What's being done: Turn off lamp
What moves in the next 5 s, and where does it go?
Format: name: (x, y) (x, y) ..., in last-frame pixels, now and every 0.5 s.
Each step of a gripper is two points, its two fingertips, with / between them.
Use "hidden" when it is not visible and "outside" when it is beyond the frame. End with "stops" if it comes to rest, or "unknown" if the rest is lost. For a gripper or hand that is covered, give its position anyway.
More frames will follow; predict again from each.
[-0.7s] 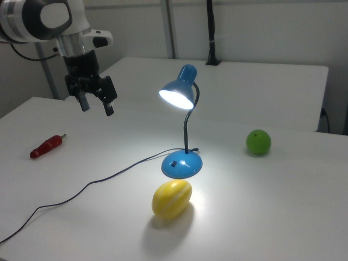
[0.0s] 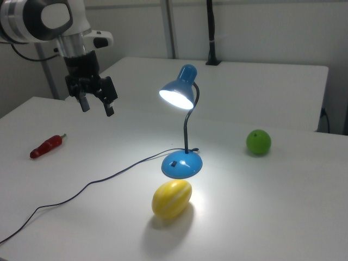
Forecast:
robot gripper: (86, 111)/(110, 115) (93, 115)/(105, 117) (103, 120)/(104, 121) (122, 135)/(123, 136) (141, 150)/(142, 150) (155, 157)/(157, 157) (169, 163)/(171, 163) (173, 165)/(175, 165) (174, 165)/(176, 166) (173, 167)/(174, 168) (172, 168)/(173, 169)

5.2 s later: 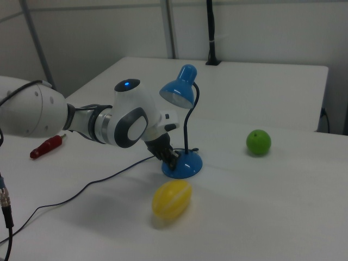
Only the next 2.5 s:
robot gripper: (171, 169)/(173, 170) (167, 173)/(169, 173) (141, 155)/(142, 156) (108, 130)/(109, 131) (86, 108)/(88, 108) (80, 108)/(98, 111)

